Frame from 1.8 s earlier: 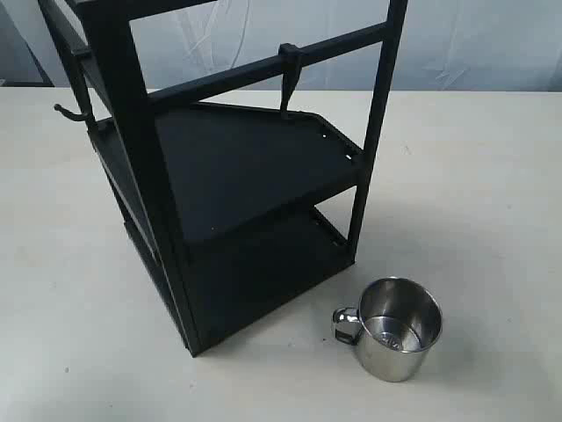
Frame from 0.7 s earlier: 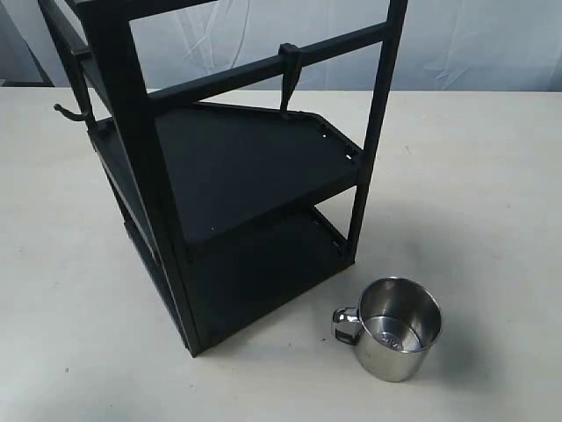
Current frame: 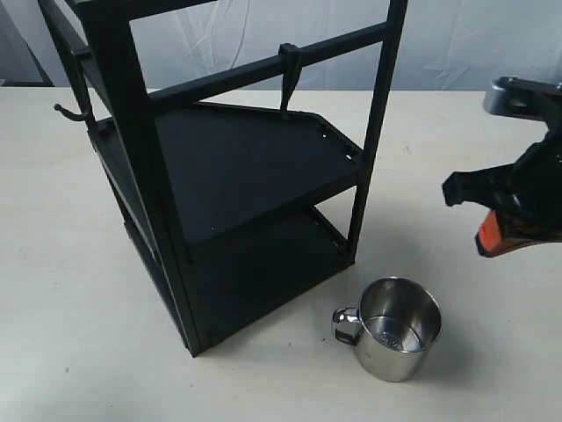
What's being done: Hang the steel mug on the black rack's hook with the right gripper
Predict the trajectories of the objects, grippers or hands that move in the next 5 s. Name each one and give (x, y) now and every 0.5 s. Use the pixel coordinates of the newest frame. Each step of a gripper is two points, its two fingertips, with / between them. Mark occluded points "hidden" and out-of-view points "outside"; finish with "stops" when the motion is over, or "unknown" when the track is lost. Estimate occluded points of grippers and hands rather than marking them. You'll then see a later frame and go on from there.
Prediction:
steel mug: (394, 329) (394, 329) (394, 329) (393, 330) (369, 338) (323, 287) (312, 224) (331, 179) (318, 173) (308, 167) (304, 164)
robot's right gripper: (481, 245)/(483, 245) (417, 265)/(463, 268) (395, 302)/(440, 298) (418, 319)/(429, 318) (405, 333)/(408, 333) (356, 285)/(358, 285) (355, 199)/(357, 199) (373, 183)/(375, 183) (361, 192)/(363, 193) (348, 194)/(350, 195) (342, 186)/(344, 187)

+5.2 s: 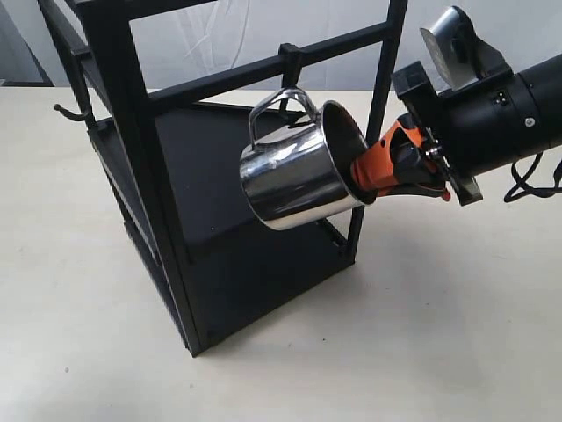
steel mug: (304, 162) (310, 168) (317, 181) (322, 184) (322, 184) (319, 181) (314, 175) (314, 174) (311, 167) (314, 162) (323, 169)
robot's right gripper: (342, 186)/(344, 188) (347, 193)/(348, 195) (355, 207)/(357, 208) (362, 215)/(364, 216) (363, 216)/(365, 217) (360, 212)/(362, 213) (351, 199)/(352, 201) (353, 203)/(355, 205) (350, 199)/(351, 202) (348, 195)/(350, 197) (366, 201)/(368, 203)

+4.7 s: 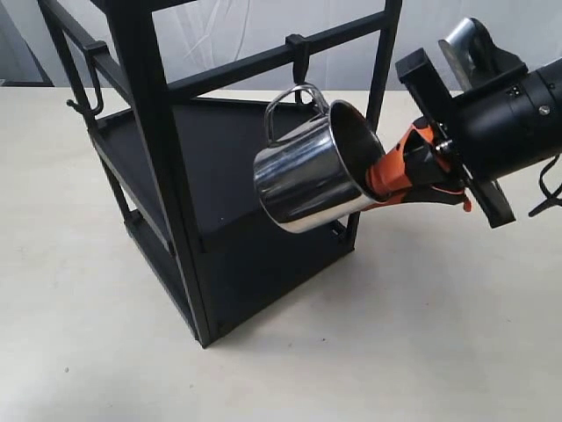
steel mug: (318, 162) (328, 174) (339, 188) (348, 161) (339, 159) (330, 167) (327, 166) (326, 160) stops
robot's right gripper: (358, 194)/(360, 197) (371, 207)/(373, 209) (379, 214)/(381, 216) (398, 171)/(400, 173) (380, 183)/(382, 185) (363, 203)/(365, 206) (363, 203)/(365, 205) (355, 191)/(373, 215) (355, 191)/(373, 215) (357, 187)/(374, 211) (354, 182)/(378, 215)

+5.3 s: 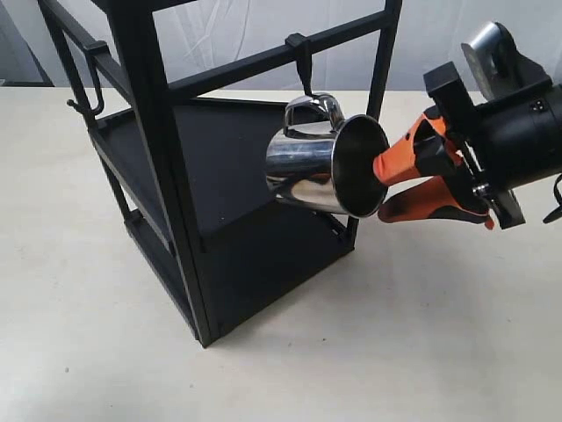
robot's right gripper: (362, 179)/(387, 210) (378, 194)/(406, 221) (402, 187)/(429, 208) (498, 135)/(498, 135) outside outside outside outside outside stops

